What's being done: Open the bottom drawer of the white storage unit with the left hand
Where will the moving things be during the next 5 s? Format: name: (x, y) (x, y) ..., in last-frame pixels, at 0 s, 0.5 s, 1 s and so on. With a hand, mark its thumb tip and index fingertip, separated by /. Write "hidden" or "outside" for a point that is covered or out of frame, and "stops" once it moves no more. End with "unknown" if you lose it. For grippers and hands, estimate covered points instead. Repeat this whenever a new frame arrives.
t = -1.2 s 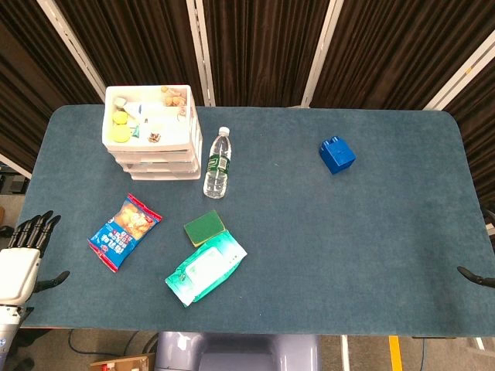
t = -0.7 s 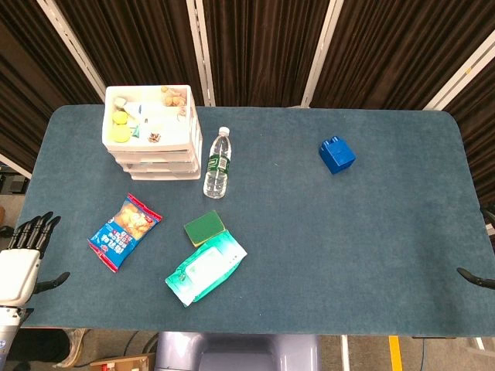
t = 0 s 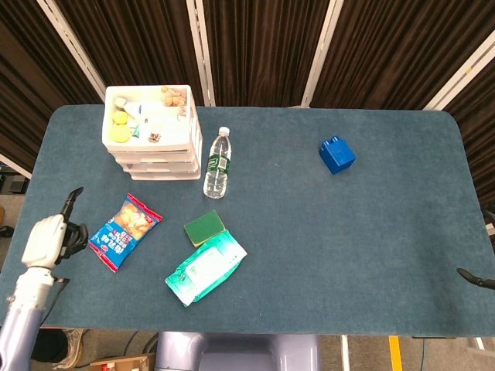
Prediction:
left robot hand: (84, 225)/(83, 188) (129, 206)/(127, 176) (154, 197)/(152, 172) (160, 191)/(157, 169) (165, 189)/(162, 168) (169, 187)/(166, 167) (171, 185)/(171, 168) (172, 187)/(174, 171) (169, 192)/(174, 177) (163, 195)/(169, 178) (154, 187)/(162, 170)

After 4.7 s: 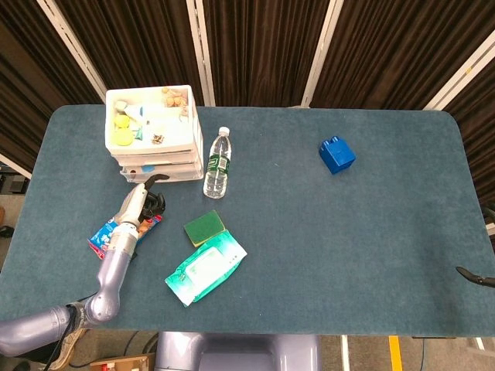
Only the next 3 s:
translucent bottom drawer: (163, 160) (163, 160) (163, 160) (164, 171) (164, 182) stops
left robot hand: (161, 194)/(169, 177) (150, 182)/(157, 165) (148, 182)/(155, 171) (152, 191)/(161, 186) (151, 201)/(160, 198) (153, 207)/(159, 189) (145, 230)/(137, 175)

